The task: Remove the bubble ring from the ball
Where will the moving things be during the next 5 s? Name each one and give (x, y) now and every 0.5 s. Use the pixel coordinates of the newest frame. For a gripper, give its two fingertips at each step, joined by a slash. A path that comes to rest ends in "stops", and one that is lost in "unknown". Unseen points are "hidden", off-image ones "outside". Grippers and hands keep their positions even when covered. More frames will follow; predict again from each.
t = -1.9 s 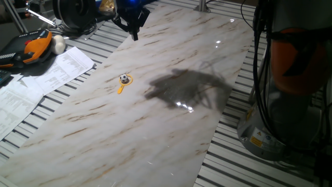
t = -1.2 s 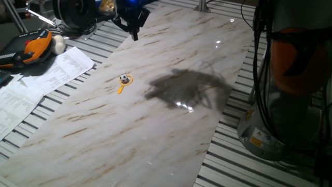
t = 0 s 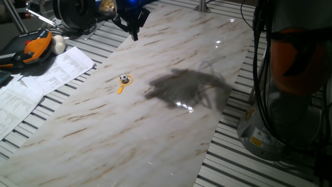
gripper: (135, 39)/(135, 39) (135, 39)/(135, 39) (135, 40)/(135, 40) (133, 45)/(133, 45) (131, 48)/(131, 48) (131, 47)/(131, 47) (131, 47)/(131, 47) (130, 47)/(132, 47) (130, 47)/(132, 47) (130, 47)/(132, 47) (124, 52)/(130, 52)

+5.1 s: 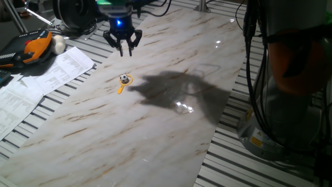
gripper: (123, 54)/(130, 54) (121, 58)/(129, 59) (123, 59)/(127, 59) (124, 59)/(126, 59) (121, 65)/(127, 65) (118, 72)/(125, 73) (114, 79)/(124, 81) (113, 82)/(124, 85) (114, 84)/(125, 87) stops

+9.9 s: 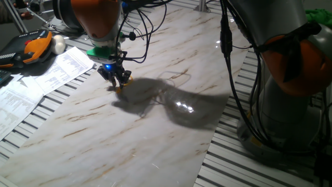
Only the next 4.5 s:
yellow bubble ring: (124, 83) (124, 83) (124, 83) (123, 83) (122, 80) (121, 74) (120, 76) (121, 81) (121, 83) (123, 93)
gripper: (115, 85)/(120, 86) (115, 86)/(121, 87) (117, 87)/(121, 87) (118, 87)/(121, 87) (117, 83)/(120, 84) (117, 78)/(120, 78) (118, 80)/(121, 79) (121, 85)/(125, 84) (121, 88)/(124, 87) (120, 91)/(126, 87)

